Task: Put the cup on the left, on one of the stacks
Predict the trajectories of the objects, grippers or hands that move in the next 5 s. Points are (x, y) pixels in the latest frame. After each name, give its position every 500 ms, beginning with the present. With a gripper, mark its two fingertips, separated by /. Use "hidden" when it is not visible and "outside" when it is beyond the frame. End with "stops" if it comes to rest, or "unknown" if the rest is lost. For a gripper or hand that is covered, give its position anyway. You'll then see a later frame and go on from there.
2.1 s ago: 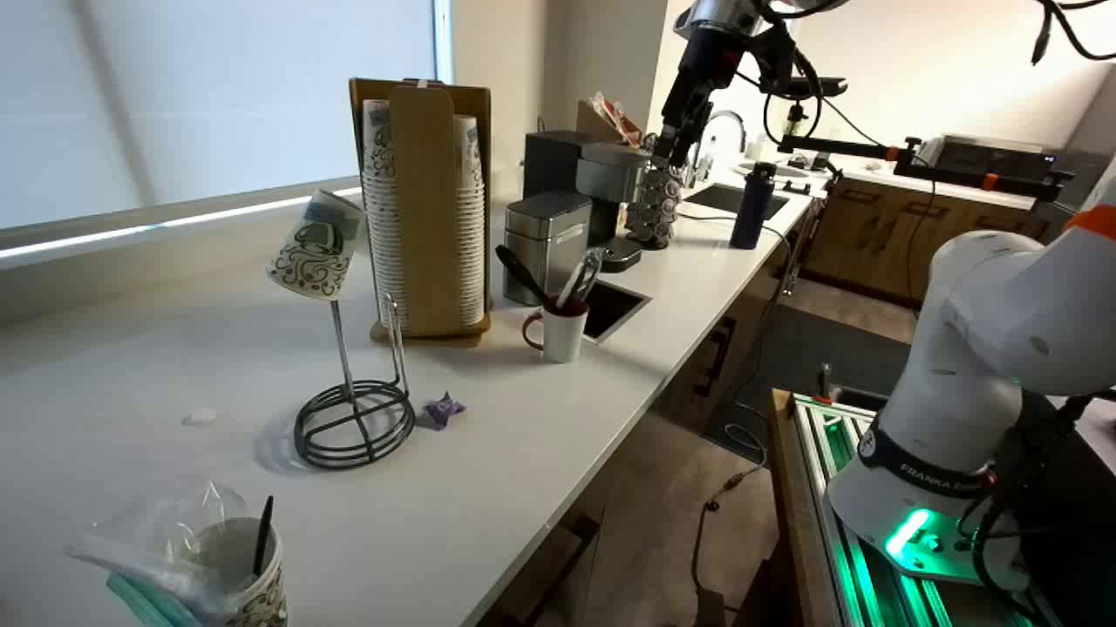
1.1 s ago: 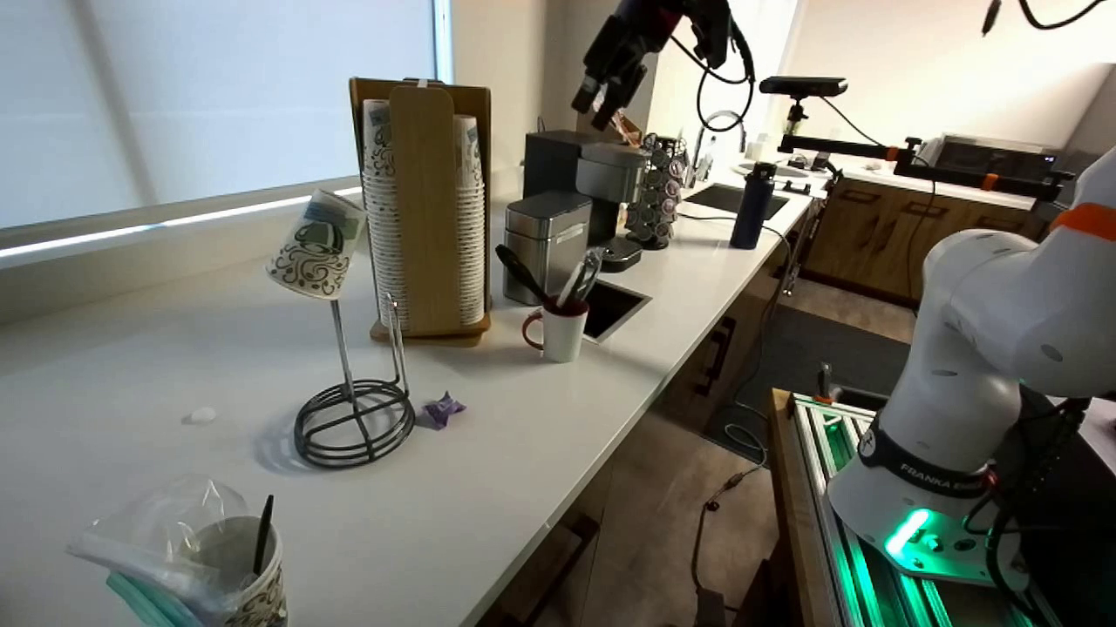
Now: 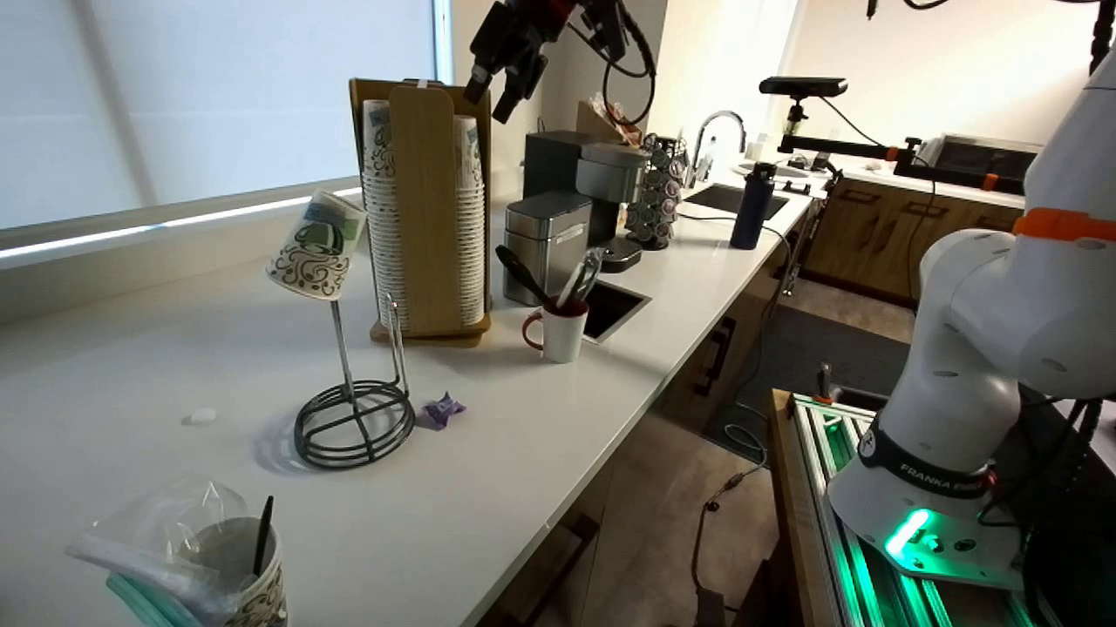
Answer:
patterned paper cup: (317, 246) (317, 246) (317, 246) (317, 246) (317, 246) (317, 246) (326, 213) (352, 130) (375, 10) hidden hidden
gripper: (498, 121)/(473, 105) (435, 158)/(402, 147) (423, 169)/(388, 158) (381, 202)/(340, 191) (352, 213)/(309, 201) (341, 214)/(309, 205) (337, 199)/(306, 189) (360, 128)/(326, 118) outside outside outside

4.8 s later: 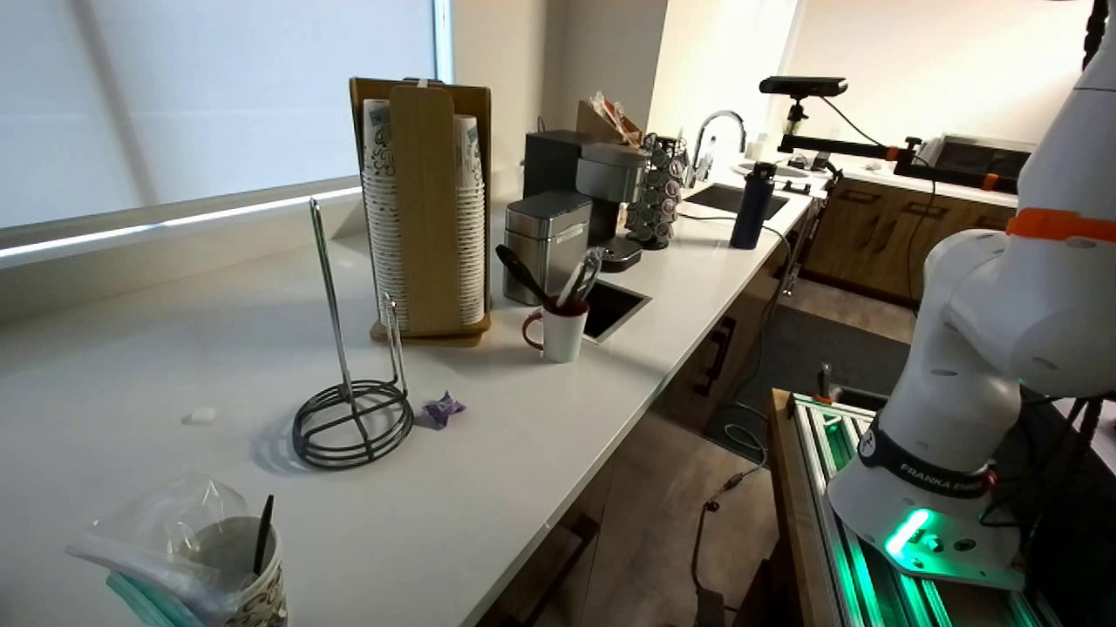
patterned paper cup: hidden hidden hidden (467, 2) (466, 15) (465, 32) (464, 43) (466, 52) (463, 82) (459, 113) (459, 113)
gripper: outside outside outside outside outside (502, 24)/(466, 6) (493, 17)/outside (495, 32)/(460, 15) (501, 40)/(455, 18) (505, 46)/(453, 22) (525, 55)/(471, 37)

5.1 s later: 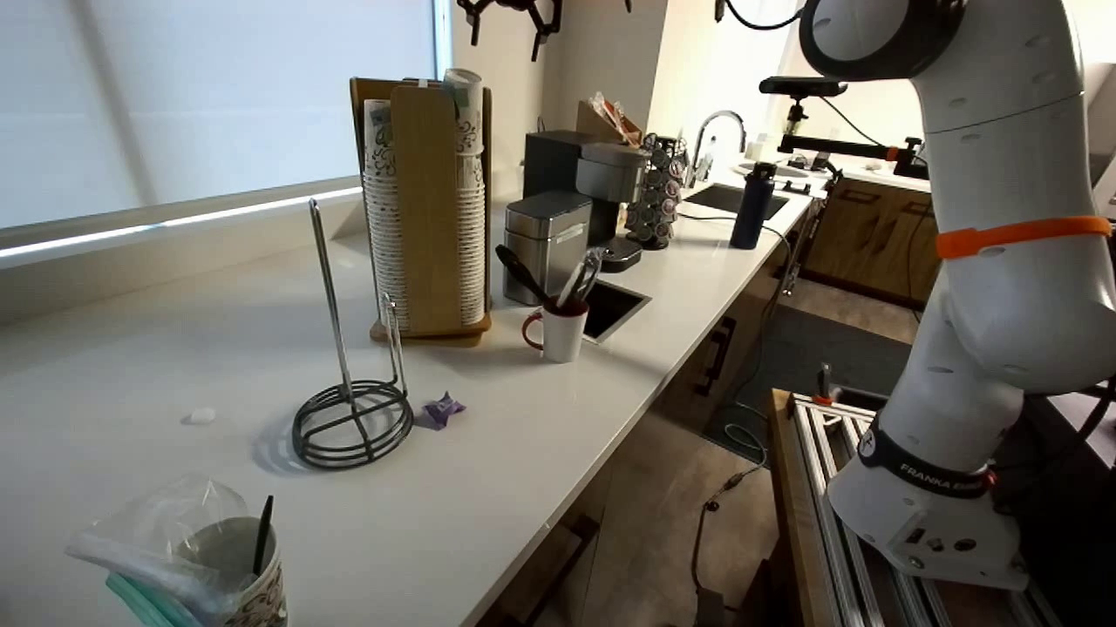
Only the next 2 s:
patterned paper cup: (459, 113) (459, 113) (459, 114) (457, 133) (457, 145)
gripper: (533, 61)/(479, 47) (533, 70)/(479, 58) (528, 89)/(475, 79) stops

